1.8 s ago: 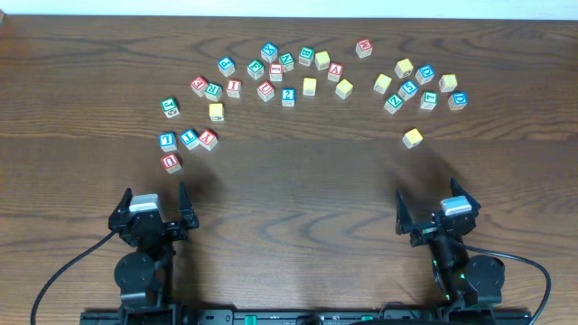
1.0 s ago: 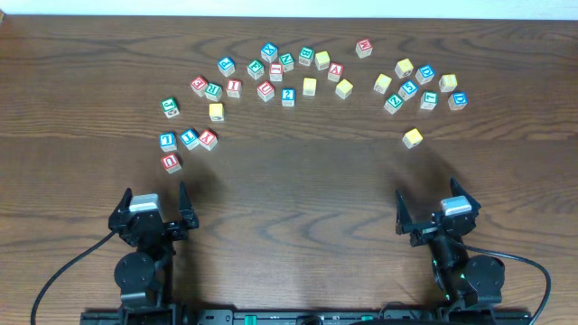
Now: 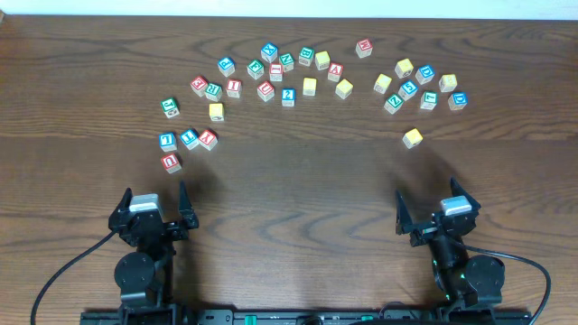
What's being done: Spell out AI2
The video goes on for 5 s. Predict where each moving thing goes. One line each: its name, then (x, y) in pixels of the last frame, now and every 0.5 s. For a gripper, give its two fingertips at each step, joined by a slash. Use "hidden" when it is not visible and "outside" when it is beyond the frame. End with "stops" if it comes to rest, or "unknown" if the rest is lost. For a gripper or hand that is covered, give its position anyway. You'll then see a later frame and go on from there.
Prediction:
robot's left gripper: (130, 190)/(179, 184) (130, 190)/(179, 184) (130, 190)/(179, 184) (130, 190)/(179, 184) (130, 190)/(179, 184) (130, 190)/(179, 184) (135, 188)/(184, 184) (137, 181)/(186, 179) (140, 152)/(188, 153) (150, 149)/(195, 151) (157, 131)/(202, 135)

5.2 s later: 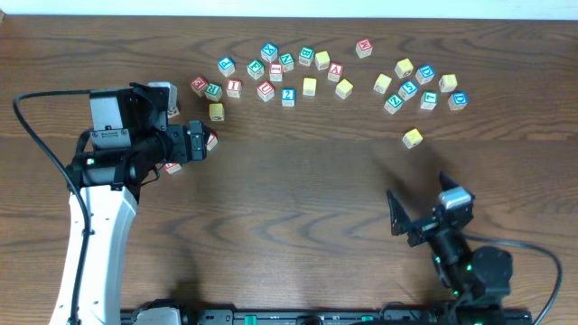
robot's right gripper: (389, 189)/(435, 172) (390, 149)/(437, 133) (376, 97)/(418, 82) (331, 47)/(370, 34) (312, 60)/(348, 49) (326, 73)/(348, 73) (330, 66)/(349, 68) (332, 70)/(348, 72) stops

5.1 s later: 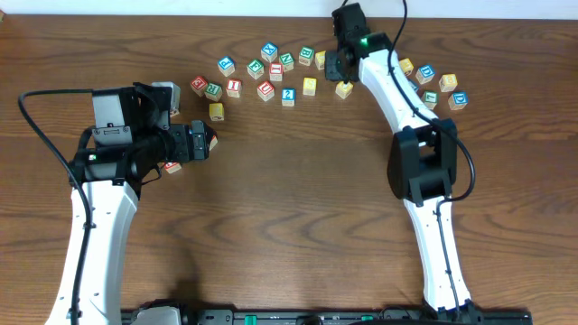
red letter A block: hidden (349, 76) (332, 98) (311, 126) (293, 148) (289, 150) stops
robot's left gripper: (167, 129)/(209, 133) (167, 128)/(209, 133) (167, 128)/(209, 133) (159, 129)/(203, 131) (159, 129)/(202, 131) (159, 129)/(202, 131) (159, 129)/(202, 131) (158, 125)/(202, 127) (159, 121)/(203, 121) (178, 110)/(221, 112) (177, 102)/(218, 101)
robot's right gripper: (337, 68)/(344, 68) (344, 61)/(352, 61) (322, 109)/(330, 108) (296, 140)/(304, 139) (289, 148)/(297, 147) (285, 155)/(297, 154) (282, 151)/(299, 150) (291, 106)/(317, 106) (308, 97)/(339, 98) (315, 94)/(346, 96) (318, 96)/(350, 98)

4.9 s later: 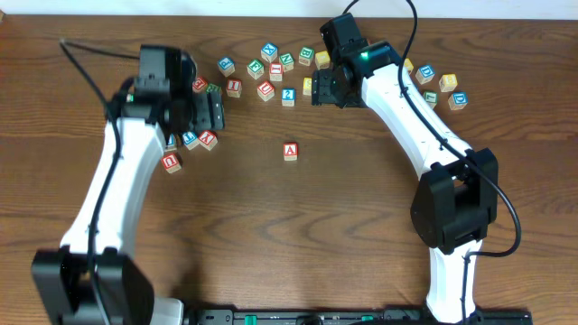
red letter I block: (234, 88) (234, 88) (234, 88) (234, 88) (234, 88) (234, 88) (234, 88) hidden hidden (297, 130) (307, 141)
robot's left gripper: (177, 112)/(218, 111) (198, 74)/(234, 76) (217, 72)/(246, 76) (219, 81)/(246, 84) (219, 79)/(246, 82) (222, 75)/(245, 77) (224, 80)/(244, 82) (229, 84)/(240, 85) (225, 77)/(237, 79) (267, 97)/(280, 100) (307, 136)/(319, 138)
robot's right gripper: (318, 95)/(350, 97) (330, 102)/(363, 104) (336, 110)/(369, 110) (337, 110)/(368, 110) (337, 110)/(368, 110) (337, 110)/(369, 109) (336, 110)/(369, 110) (336, 110)/(370, 110) (337, 105)/(373, 105) (395, 77)/(433, 85) (418, 79)/(454, 89)

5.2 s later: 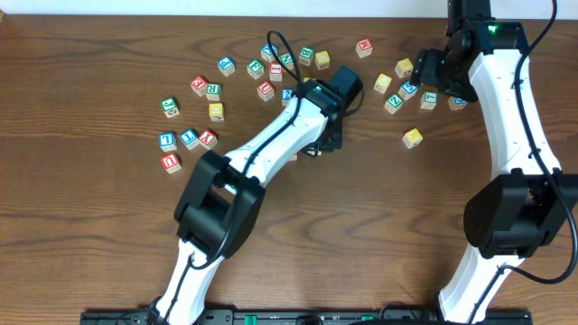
robot's left gripper: (309, 140)/(321, 141) (305, 141)/(317, 142) (300, 143)/(318, 144) (301, 143)/(317, 145) (301, 148)/(317, 150) (303, 149)/(320, 150) (280, 99)/(299, 100) (240, 73)/(259, 71) (258, 74)/(277, 74) (280, 81)/(297, 83) (279, 90)/(295, 92)
robot's right gripper: (417, 80)/(455, 90) (416, 82)/(456, 93) (416, 85)/(456, 96) (416, 86)/(456, 96) (415, 87)/(457, 97) (415, 87)/(458, 98) (413, 85)/(459, 97) (377, 77)/(422, 83) (371, 76)/(415, 82) (374, 89)/(418, 95) (373, 97)/(416, 104)

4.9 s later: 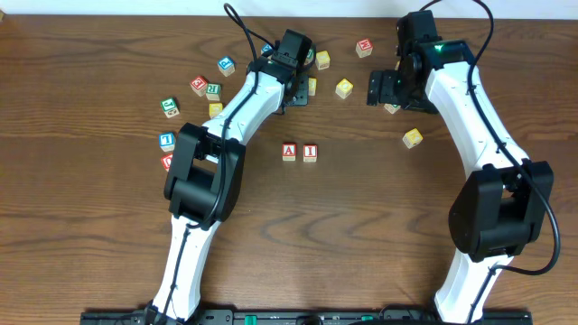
robot's left gripper: (280, 90)/(296, 92) (283, 91)/(292, 92) (283, 91)/(292, 92) (301, 103)/(312, 104) (329, 140)/(340, 142) (322, 144)/(332, 144) (321, 143)/(334, 144) (320, 141)/(333, 142) (279, 111)/(291, 112) (244, 147)/(245, 147) (259, 150)/(261, 150)
robot's right gripper: (373, 97)/(416, 104) (372, 97)/(414, 103) (372, 97)/(415, 103) (389, 85)/(431, 93) (417, 81)/(458, 94) (415, 84)/(456, 98) (415, 84)/(456, 98) (415, 84)/(456, 98) (401, 95)/(425, 101) (363, 131)/(363, 131) (346, 143)/(346, 143)

